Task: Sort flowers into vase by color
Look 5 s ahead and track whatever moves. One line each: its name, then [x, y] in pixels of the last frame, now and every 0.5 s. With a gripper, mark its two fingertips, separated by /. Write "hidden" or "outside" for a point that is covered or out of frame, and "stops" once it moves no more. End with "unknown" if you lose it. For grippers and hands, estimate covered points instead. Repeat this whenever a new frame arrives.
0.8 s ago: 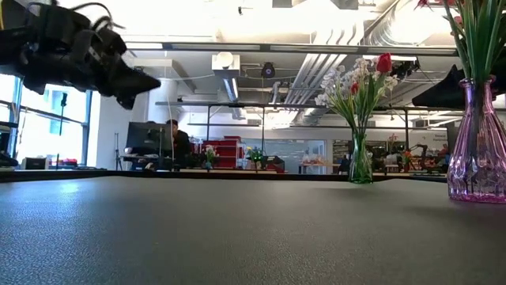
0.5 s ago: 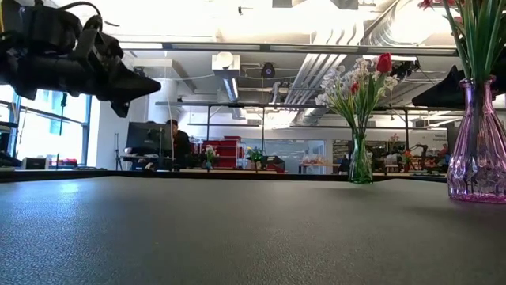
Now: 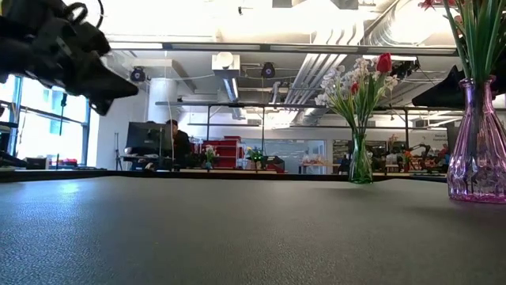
left gripper: [138, 92]/[136, 89] [126, 92]/[125, 89] stops
right gripper: [413, 100]/[414, 103] [411, 91]/[412, 94] [407, 57]/[407, 60] [396, 64]/[397, 67] [409, 29]/[410, 32] [393, 50]/[394, 53] [393, 85]/[394, 88] stops

